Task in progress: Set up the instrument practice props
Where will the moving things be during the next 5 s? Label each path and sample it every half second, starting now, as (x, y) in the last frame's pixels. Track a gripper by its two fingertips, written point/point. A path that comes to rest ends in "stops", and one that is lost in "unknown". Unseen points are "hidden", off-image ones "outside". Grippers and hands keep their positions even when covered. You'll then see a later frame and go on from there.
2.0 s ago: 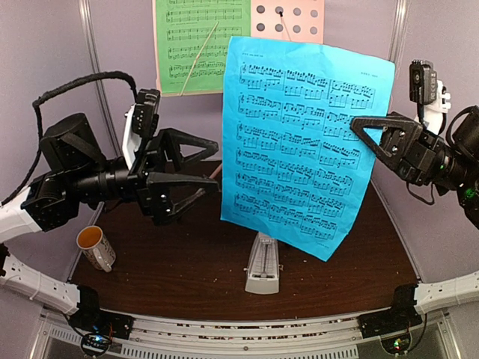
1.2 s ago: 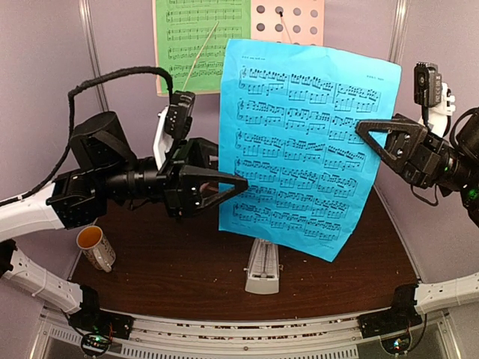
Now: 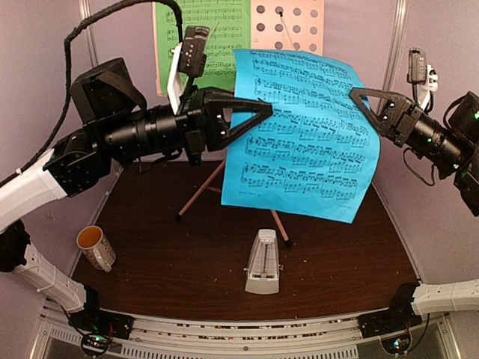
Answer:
blue sheet music: (301, 134) (270, 68) (267, 65) (278, 94) (281, 98) (280, 90) (269, 60) (242, 39) (230, 34) (232, 33) (236, 33)
robot's left gripper: (269, 106)/(269, 106) (224, 19)/(224, 19) (222, 54)/(222, 54) (235, 96)/(235, 96) (240, 77)/(239, 88) (238, 53)/(238, 53) (237, 35)/(237, 35) (202, 7)/(202, 7) outside outside (199, 1)/(199, 1)
robot's right gripper: (352, 90)/(354, 89) (339, 36)/(347, 44) (345, 56)/(334, 66) (358, 57)/(351, 60) (356, 57)/(356, 57) (352, 51)/(352, 52) (351, 25)/(356, 32) (319, 23)/(332, 29) (289, 29)/(303, 34) (284, 38)/(292, 39) (289, 39)/(289, 39)

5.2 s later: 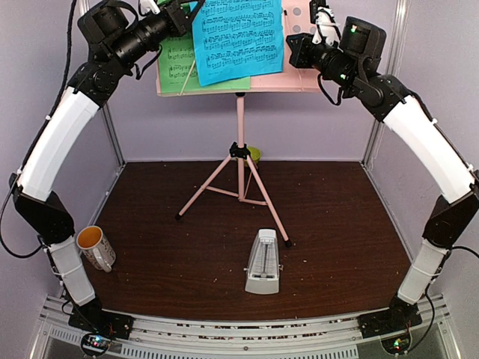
blue sheet music: (238, 33) (254, 37) (264, 40) (269, 39) (275, 38) (274, 39) stops
robot's left gripper: (203, 0)/(203, 0) (225, 16)/(225, 16) (230, 15)/(230, 15) (239, 14)/(239, 14) (245, 14)/(245, 14) (247, 15)/(248, 16) (244, 15)/(251, 18) (235, 18)/(245, 22) (215, 18)/(229, 22) (221, 56)/(237, 60) (225, 68)/(241, 67)
robot's right gripper: (288, 39)/(289, 39) (289, 39)/(290, 39) (288, 39)/(289, 39) (288, 39)/(288, 39) (287, 39)/(288, 39) (287, 39)/(288, 39) (280, 40)/(289, 40) (315, 44)/(327, 45) (330, 57)/(336, 60) (320, 63)/(326, 66) (317, 67)/(322, 71)

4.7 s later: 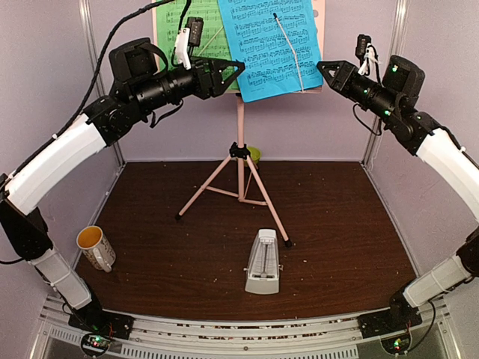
blue sheet music: (272, 42) (272, 42) (272, 42) (277, 41) (280, 37) (279, 37) (281, 37) (286, 40) (284, 40) (269, 47) (272, 47)
green sheet music: (204, 40) (204, 40) (204, 40) (204, 40) (204, 40) (204, 40) (203, 40) (202, 40) (196, 42) (165, 52) (175, 49)
pink music stand: (240, 105) (240, 105) (240, 105) (240, 105) (240, 105) (240, 105) (240, 105) (240, 105) (239, 105) (227, 114) (232, 115)
robot's left gripper: (227, 64)/(243, 67) (230, 77)/(247, 75) (239, 76)/(250, 74) (246, 69)/(247, 69) (248, 63)/(248, 63) (247, 65)/(247, 65) (250, 64)/(250, 64) (247, 65)/(252, 65) (219, 65)/(246, 67) (184, 90)/(208, 95) (176, 99)/(201, 108)
robot's right gripper: (319, 65)/(324, 68) (318, 67)/(322, 71) (317, 71)/(318, 71) (317, 75)/(317, 75) (323, 74)/(324, 74) (323, 59)/(333, 65) (321, 67)/(322, 67) (321, 75)/(327, 78) (330, 61)/(350, 74) (337, 100)/(358, 112) (322, 138)/(343, 146)

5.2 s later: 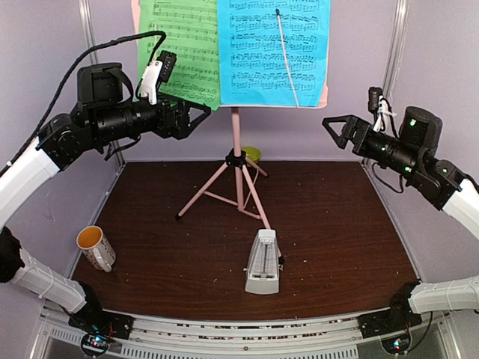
blue sheet music: (274, 47) (285, 44) stops
green sheet music: (180, 46) (198, 46) stops
pink music stand: (235, 115) (245, 111) stops
robot's left gripper: (184, 103)/(209, 111) (180, 104)/(206, 113) (162, 133)/(185, 147) (190, 211)/(210, 232) (209, 246)/(228, 266) (198, 237)/(221, 254) (184, 236)/(206, 251) (184, 242)/(205, 257) (200, 262)/(215, 288) (217, 273)/(229, 307) (220, 266)/(235, 303)
robot's right gripper: (324, 122)/(344, 129) (316, 112)/(338, 118) (323, 140)/(343, 142) (290, 222)/(309, 214) (273, 251)/(296, 243) (243, 238)/(280, 240) (251, 246)/(284, 248) (261, 246)/(282, 245) (271, 246)/(289, 240) (270, 250)/(281, 236) (267, 254)/(277, 238)

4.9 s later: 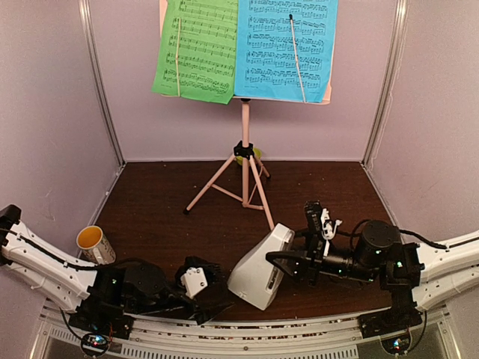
white metronome: (261, 268) (260, 270) (263, 263) (259, 254) (243, 250) (235, 261) (236, 264) (236, 264) (236, 264) (236, 264) (230, 265)
robot's left gripper: (220, 266)/(233, 303) (230, 271)/(243, 300) (232, 270)/(239, 284) (207, 243)/(227, 265) (180, 232)/(201, 244) (176, 232)/(197, 243) (179, 226)/(205, 238) (202, 227)/(234, 236) (219, 238)/(256, 243) (218, 246)/(248, 251) (218, 246)/(241, 253)
robot's right gripper: (268, 255)/(277, 239) (262, 255)/(273, 241) (263, 250)/(275, 237) (257, 234)/(275, 227) (231, 232)/(255, 231) (224, 242)/(252, 243) (234, 224)/(271, 230) (278, 227)/(307, 229) (289, 235)/(315, 235) (288, 238)/(312, 238) (278, 249)/(303, 246)

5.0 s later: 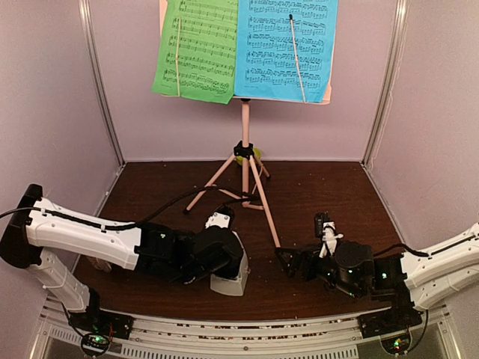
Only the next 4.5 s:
robot's left gripper: (217, 246)/(241, 253) (220, 245)/(242, 256) (224, 247)/(243, 261) (225, 250)/(241, 266) (217, 245)/(235, 258) (217, 245)/(235, 257) (216, 246)/(234, 258) (214, 245)/(232, 257) (210, 240)/(228, 253) (210, 241)/(228, 253)
robot's right gripper: (277, 251)/(301, 247) (265, 256)/(290, 249) (260, 275)/(279, 261) (252, 289)/(266, 272) (247, 283)/(258, 276) (243, 281)/(251, 277) (244, 276)/(248, 275) (243, 274)/(244, 274) (245, 266)/(245, 266) (242, 269)/(250, 269)

